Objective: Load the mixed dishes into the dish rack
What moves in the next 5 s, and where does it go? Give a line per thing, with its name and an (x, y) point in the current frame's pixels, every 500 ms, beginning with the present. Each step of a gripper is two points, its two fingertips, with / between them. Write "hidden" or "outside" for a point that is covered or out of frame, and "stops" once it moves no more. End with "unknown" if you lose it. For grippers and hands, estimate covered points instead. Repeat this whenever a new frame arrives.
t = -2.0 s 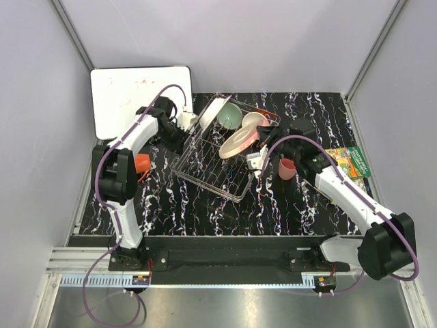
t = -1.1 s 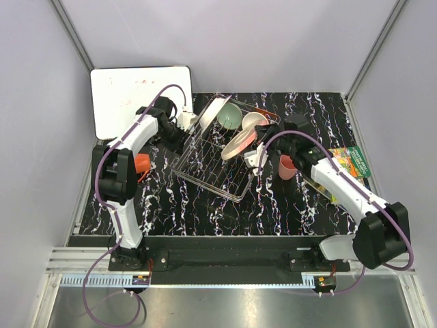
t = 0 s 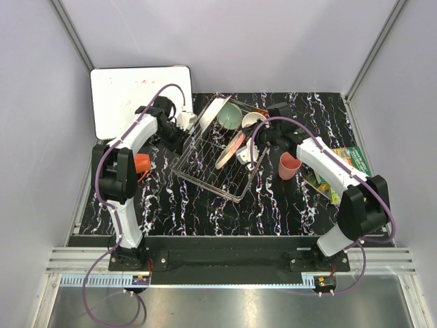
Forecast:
wire dish rack: (225, 148) (221, 145) (217, 143) (216, 143) (217, 144) (219, 151) (220, 154) (221, 154) (222, 154) (223, 154) (226, 152)
cream and pink plate: (231, 148) (230, 144) (232, 135) (234, 129) (235, 130) (239, 138) (241, 141) (241, 141) (242, 141) (243, 141) (245, 137)
white plate: (212, 115) (208, 113) (203, 112) (202, 112) (203, 113) (207, 118) (209, 120) stops
green bowl: (229, 115) (225, 113) (220, 111) (219, 111) (220, 113) (223, 118) (225, 121) stops
orange bowl with white inside: (255, 123) (250, 120) (246, 117) (244, 116) (245, 118) (249, 126) (251, 129) (251, 130) (252, 129) (252, 129) (253, 125)
robot's left gripper: (179, 154)/(181, 155) (177, 152)/(179, 154) (175, 152)/(177, 153) (175, 152)/(177, 153) (175, 153)/(177, 154) (177, 160)/(179, 161) (178, 163)/(179, 164) (177, 162)/(178, 162) (178, 160)/(181, 161) (180, 157)/(185, 159) (181, 165)/(185, 167)
robot's right gripper: (243, 131)/(243, 131) (240, 125)/(240, 125) (241, 108)/(241, 108) (244, 103)/(244, 103) (249, 109)/(249, 92) (260, 115)/(267, 94) (259, 131)/(275, 111) (240, 181)/(254, 167) (225, 225)/(234, 210) (223, 231)/(233, 219) (225, 220)/(240, 208)

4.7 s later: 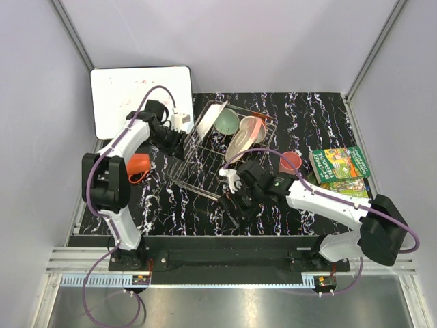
cream and pink plate: (243, 140) (247, 135) (241, 133) stops
green bowl: (227, 121) (227, 118) (219, 118) stops
orange bowl with white inside: (253, 128) (253, 123) (245, 119) stops
orange mug: (137, 165) (137, 165) (137, 165) (137, 165) (137, 165) (137, 165) (138, 165) (148, 153) (172, 128) (199, 129) (207, 135)
robot's left gripper: (180, 158)/(185, 160) (181, 174)/(185, 175) (180, 178)/(184, 180) (159, 156)/(175, 165) (111, 174)/(129, 174) (122, 171)/(136, 170) (135, 164)/(145, 165) (146, 161)/(147, 161) (178, 127)/(178, 128) (200, 136)/(200, 137) (203, 140)/(203, 140)
robot's right gripper: (223, 228)/(236, 216) (226, 217)/(242, 206) (227, 214)/(244, 203) (235, 210)/(253, 200) (238, 202)/(258, 192) (237, 205)/(256, 194) (236, 203)/(256, 193) (235, 202)/(255, 192) (226, 165)/(247, 158) (222, 156)/(238, 149) (216, 144)/(228, 139)

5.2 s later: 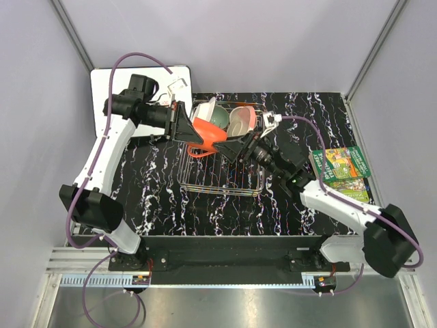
orange mug: (208, 136) (208, 136) (209, 137) (214, 144) (210, 155) (206, 165) (206, 172) stops
robot's left gripper: (204, 140)/(204, 141) (204, 139)/(204, 140) (205, 138)/(204, 140) (186, 125)/(186, 129) (179, 150)/(187, 155) (177, 154)/(185, 162) (176, 156)/(184, 164) (172, 155)/(180, 163) (172, 155)/(180, 162) (172, 155)/(180, 162) (171, 151)/(180, 159)
robot's right gripper: (214, 143)/(224, 139) (204, 143)/(205, 140) (206, 145)/(208, 141) (213, 150)/(224, 147) (206, 159)/(222, 153) (206, 173)/(221, 163) (201, 177)/(214, 166) (199, 177)/(213, 165) (201, 176)/(214, 165) (199, 173)/(216, 160) (258, 139)/(281, 140)

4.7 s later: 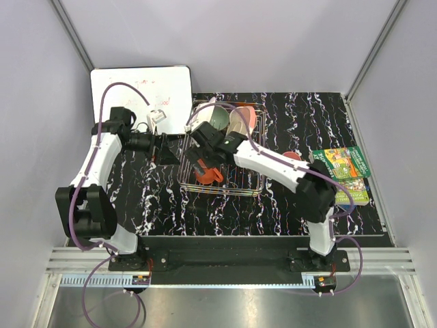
pink cup: (290, 165) (290, 165) (290, 166) (289, 167) (287, 165) (282, 152) (256, 139) (230, 127) (224, 125) (215, 124) (214, 124)
robot's left gripper: (172, 155)/(180, 162) (171, 151)/(180, 158) (171, 151)/(180, 159) (171, 152)/(179, 160) (170, 154)/(179, 162) (180, 137)/(187, 146) (203, 129)/(205, 129) (209, 126)/(212, 127) (214, 127)/(218, 129) stops
robot's right gripper: (201, 169)/(219, 155) (275, 152)/(297, 157) (282, 158)/(301, 164) (275, 149)/(293, 154) (278, 161)/(279, 162) (278, 147)/(278, 147) (245, 139)/(245, 139) (235, 121)/(235, 121) (224, 115)/(224, 115) (214, 117)/(214, 117) (226, 122)/(221, 128)

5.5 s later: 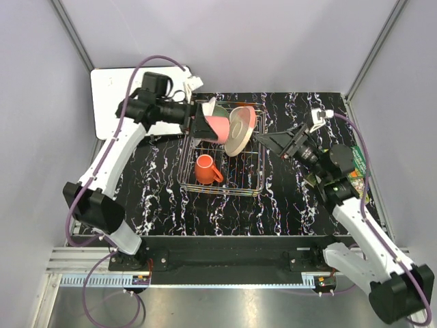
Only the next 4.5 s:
pink cup: (212, 129) (232, 157) (243, 169) (244, 171) (244, 172) stops
robot's left gripper: (212, 131)/(218, 137) (221, 155)/(230, 168) (236, 166)/(242, 182) (235, 167)/(240, 183) (237, 171)/(240, 187) (237, 170)/(241, 186) (237, 167)/(242, 188) (242, 156)/(247, 178) (191, 104)/(208, 121) (143, 145)/(162, 151)
robot's right gripper: (258, 135)/(259, 137) (289, 147)/(298, 151) (289, 154)/(299, 160) (291, 157)/(301, 164) (291, 158)/(302, 165) (292, 158)/(302, 165) (291, 158)/(302, 166) (285, 158)/(300, 167) (281, 157)/(301, 164) (280, 155)/(301, 162)

